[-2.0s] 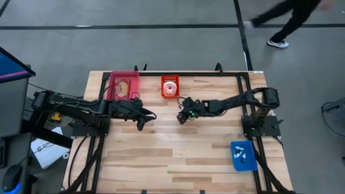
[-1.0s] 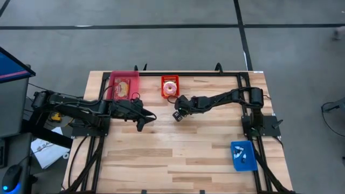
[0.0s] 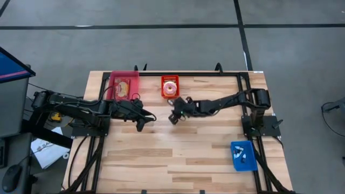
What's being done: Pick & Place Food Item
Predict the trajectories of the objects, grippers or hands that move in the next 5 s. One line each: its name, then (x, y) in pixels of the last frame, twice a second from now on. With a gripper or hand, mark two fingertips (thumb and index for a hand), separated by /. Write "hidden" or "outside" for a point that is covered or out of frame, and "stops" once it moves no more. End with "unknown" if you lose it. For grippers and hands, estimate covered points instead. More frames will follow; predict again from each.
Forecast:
small white bottle with dark cap: (171, 102) (171, 102) (171, 102) (171, 102) (171, 102) (171, 102) hidden (172, 102) (168, 112) hidden hidden
robot's left gripper: (152, 114)/(154, 119) (152, 114)/(154, 119) (153, 113)/(155, 118) (154, 117)/(157, 121) (169, 108)/(170, 108) (171, 102)/(171, 102) (171, 102)/(171, 102) (170, 98)/(170, 98) (179, 107)/(179, 107) (173, 109)/(173, 109) (166, 114)/(167, 118)
robot's right gripper: (172, 110)/(174, 108) (170, 103)/(174, 100) (169, 103)/(173, 101) (175, 105)/(179, 102) (194, 102)/(198, 99) (196, 108)/(200, 104) (197, 111)/(201, 107) (198, 113)/(201, 109) (198, 115)/(202, 111) (199, 114)/(203, 110) (196, 114)/(199, 110)

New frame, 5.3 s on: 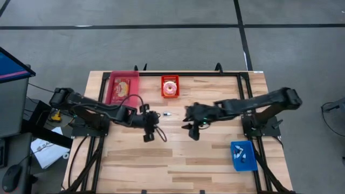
small white bottle with dark cap: (167, 114) (167, 114) (167, 114) (167, 114) (167, 114) (167, 114) (167, 114) (167, 114) (168, 118) (174, 122) hidden
robot's left gripper: (157, 121)/(158, 127) (143, 123)/(145, 129) (139, 122)/(141, 128) (139, 122)/(140, 127) (139, 122)/(140, 128) (139, 122)/(141, 128) (139, 122)/(141, 128) (139, 122)/(141, 128) (139, 122)/(141, 128) (140, 120)/(142, 125) (143, 115)/(145, 120)
robot's right gripper: (182, 128)/(184, 122) (171, 122)/(171, 117) (168, 117)/(168, 112) (168, 117)/(168, 112) (168, 117)/(168, 112) (168, 117)/(169, 112) (168, 119)/(168, 114) (168, 117)/(168, 114) (168, 119)/(168, 117) (177, 126)/(178, 124) (197, 139)/(197, 137)

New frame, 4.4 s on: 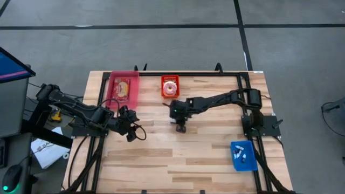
small white bottle with dark cap: (174, 122) hidden hidden hidden hidden hidden hidden hidden (245, 156) (245, 157) hidden
robot's left gripper: (139, 120)/(141, 126) (142, 115)/(144, 121) (149, 106)/(151, 111) (155, 101)/(157, 107) (159, 101)/(161, 106) stops
robot's right gripper: (174, 124)/(175, 122) (194, 138)/(194, 136) (218, 150)/(219, 148) (244, 161)/(245, 160) (249, 159)/(251, 158) (247, 160)/(249, 158) (247, 158)/(251, 154) (232, 146)/(233, 145) (226, 143)/(226, 143) (230, 147)/(230, 147) (228, 153)/(228, 153)

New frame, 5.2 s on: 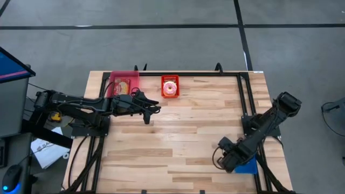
robot's left gripper: (159, 103)/(161, 107) (159, 103)/(161, 107) (159, 103)/(161, 107) (158, 102)/(160, 107) (144, 104)/(144, 106) (141, 113)/(141, 113) (136, 116)/(136, 116) (138, 115)/(138, 115) stops
robot's right gripper: (228, 155)/(228, 155) (232, 160)/(232, 160) (229, 159)/(229, 159) (209, 146)/(209, 146) (189, 121)/(189, 121) (188, 115)/(188, 115) (186, 120)/(186, 120) (192, 132)/(192, 132) (170, 93)/(170, 93) (202, 105)/(202, 105) (212, 115)/(212, 115)

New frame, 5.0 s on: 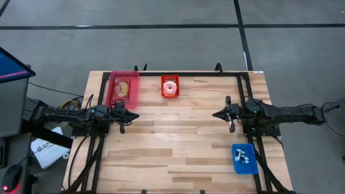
gloved hand: outside outside outside outside outside outside (4, 170)/(18, 163) (3, 172)/(15, 165) (2, 173)/(12, 167) stops

